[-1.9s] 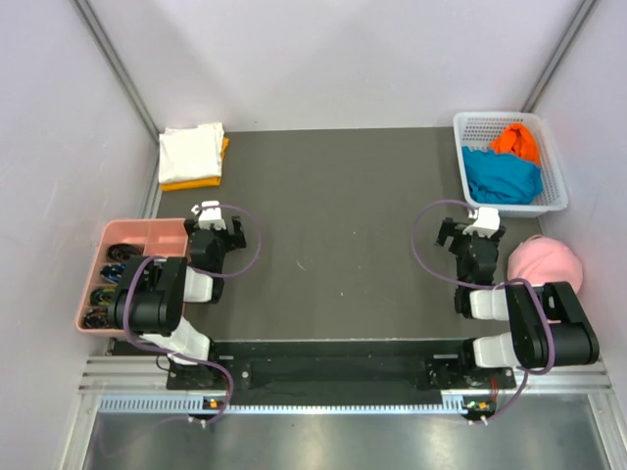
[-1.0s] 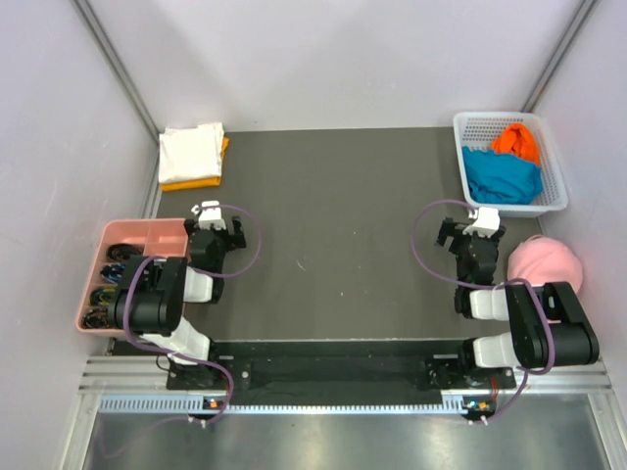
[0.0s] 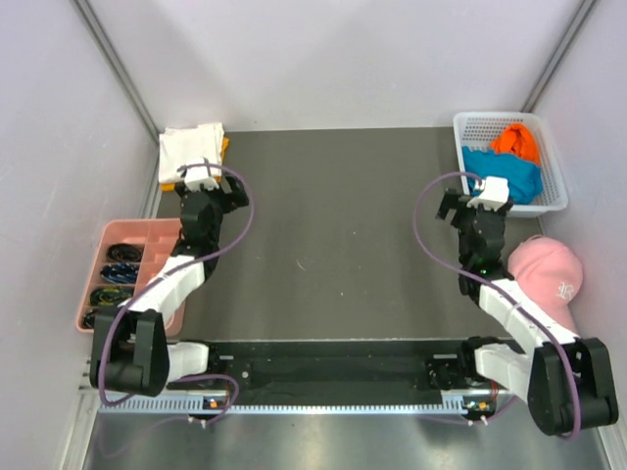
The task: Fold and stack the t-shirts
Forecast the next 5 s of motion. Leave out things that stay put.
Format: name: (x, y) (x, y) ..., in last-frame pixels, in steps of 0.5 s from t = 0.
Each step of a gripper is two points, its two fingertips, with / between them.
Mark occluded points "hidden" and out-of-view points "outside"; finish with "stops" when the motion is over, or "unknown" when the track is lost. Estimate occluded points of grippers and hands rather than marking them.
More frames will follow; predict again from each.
teal t-shirt: (501, 177) (501, 177) (501, 177) (501, 177) (501, 177) (501, 177) (501, 177) (501, 177) (501, 175) (501, 167) (490, 133)
robot's left gripper: (209, 187)/(241, 181) (221, 184)/(252, 177) (213, 190)/(242, 177) (227, 214)/(254, 200) (227, 216)/(255, 203) stops
robot's right gripper: (449, 192)/(485, 198) (455, 171)/(492, 181) (462, 162)/(499, 173) (500, 152)/(535, 168) (485, 175)/(513, 186) (485, 174)/(508, 184) (484, 182)/(499, 188) (491, 186)/(491, 186) (502, 164)/(502, 164) (509, 129)/(509, 129) (526, 62)/(526, 62)

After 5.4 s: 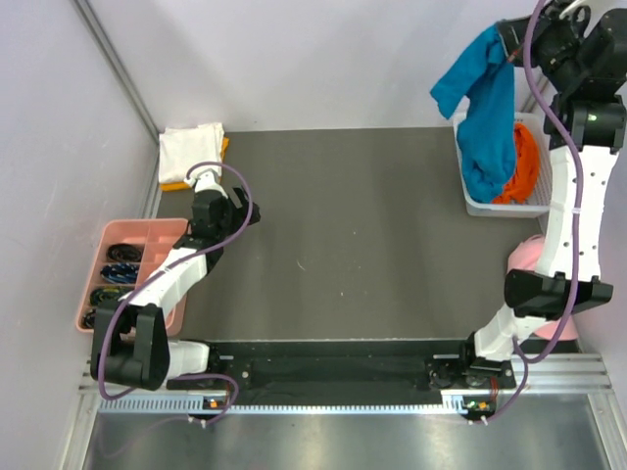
teal t-shirt: (482, 110) (420, 110) (338, 219) (347, 241) (348, 242) (349, 242) (349, 242) (347, 236) (341, 216) (335, 200) (330, 211)
robot's left gripper: (231, 219)/(257, 207) (232, 217)/(258, 206) (231, 217)/(257, 206) (247, 221)/(273, 213) (265, 250)/(290, 247) (279, 256)/(290, 255) (287, 256)/(287, 256) (274, 224)/(274, 224) (243, 183)/(243, 183) (209, 164)/(209, 164) (195, 167)/(195, 167)
robot's right gripper: (498, 23)/(498, 23) (435, 13)/(435, 13) (387, 114)/(387, 114) (401, 169)/(401, 169) (407, 170)/(407, 170) (409, 171)/(409, 171) (409, 173)/(409, 173) (416, 176)/(416, 176) (444, 155)/(444, 155) (475, 153)/(475, 153) (482, 158)/(482, 158)

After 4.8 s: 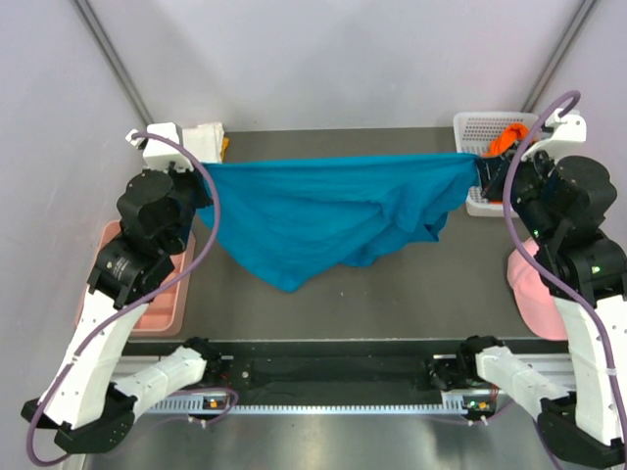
teal t-shirt: (329, 209) (333, 216) (336, 224) (340, 232) (332, 225) (333, 219) (333, 222) stops
robot's left gripper: (198, 166)/(198, 166) (194, 168)/(194, 168) (218, 179)/(218, 179) (250, 187)/(250, 187) (242, 180)/(242, 180) (241, 164)/(259, 162) (225, 177)/(254, 172) (245, 232)/(267, 227) (251, 232)/(266, 228) (246, 227)/(259, 224) (249, 228)/(260, 225)
robot's right gripper: (481, 157)/(481, 157) (481, 160)/(481, 160) (460, 173)/(460, 173) (444, 192)/(444, 192) (432, 192)/(432, 192) (436, 185)/(436, 185) (438, 186)/(438, 186) (434, 188)/(434, 188) stops

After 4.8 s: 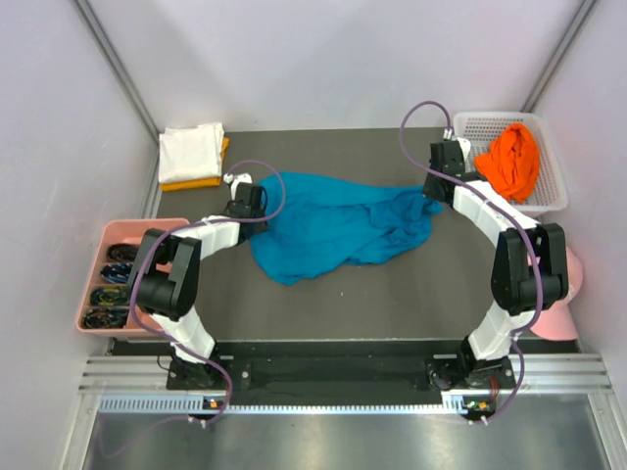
robot's left gripper: (249, 228)/(260, 225) (251, 230)/(259, 227) (254, 228)/(254, 228) (252, 228)/(252, 228) (250, 227)/(250, 227) (248, 228)/(248, 228) (238, 223)/(238, 223) stops
robot's right gripper: (433, 192)/(433, 192) (433, 193)/(433, 193) (433, 195)/(433, 195) (419, 196)/(446, 203) (413, 206)/(441, 213) (418, 205)/(420, 205) (428, 186)/(428, 186) (423, 166)/(447, 174) (418, 200)/(443, 210) (408, 216)/(424, 221) (408, 220)/(421, 225)

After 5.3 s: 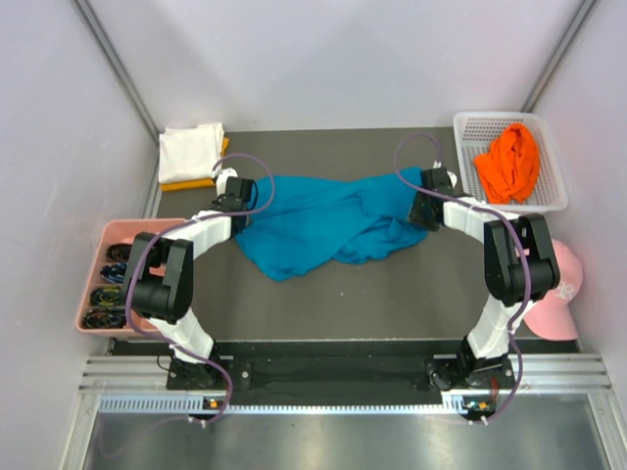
teal t-shirt: (334, 221) (334, 221) (334, 221) (334, 221) (334, 221) (334, 221) (334, 221) (334, 221) (334, 221) (342, 214) (350, 209)
robot's left gripper: (234, 223)/(234, 223) (234, 223)/(234, 223) (234, 223)/(234, 223) (234, 223)/(234, 223) (234, 223)/(234, 223) (234, 223)/(234, 223) (233, 223)/(233, 223) (233, 223)/(233, 223) (233, 219)/(233, 219) (226, 203)/(226, 203) (221, 184)/(221, 184)
robot's right gripper: (411, 221)/(420, 225) (417, 223)/(417, 223) (423, 212)/(423, 212) (424, 214)/(424, 214) (416, 222)/(426, 226) (415, 221)/(424, 224) (416, 220)/(420, 222) (419, 220)/(419, 220) (427, 202)/(427, 202) (440, 185)/(440, 185) (463, 148)/(463, 148)

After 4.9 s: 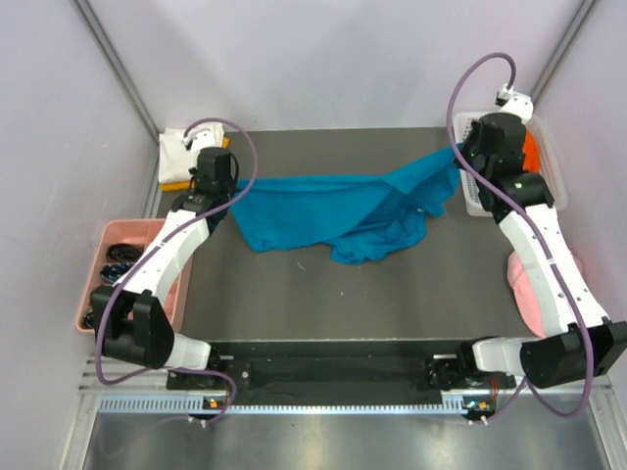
teal t-shirt: (350, 208) (351, 216) (353, 225) (353, 226) (352, 226) (349, 226) (342, 215) (340, 186) (359, 162) (409, 186) (459, 212)
robot's left gripper: (221, 183)/(221, 183) (235, 236)/(235, 236) (237, 242)/(237, 242) (237, 243)/(238, 242) (237, 242)/(237, 242) (230, 217)/(230, 217) (213, 182)/(213, 182) (200, 127)/(200, 127) (177, 101)/(177, 101) (115, 92)/(115, 92) (215, 162)/(215, 162)
robot's right gripper: (463, 147)/(463, 147) (454, 176)/(454, 176) (447, 179)/(447, 179) (446, 182)/(446, 182) (446, 183)/(446, 183) (445, 183)/(445, 183) (444, 181)/(444, 181) (476, 101)/(476, 101) (517, 71)/(517, 71) (548, 76)/(548, 76) (467, 97)/(467, 97)

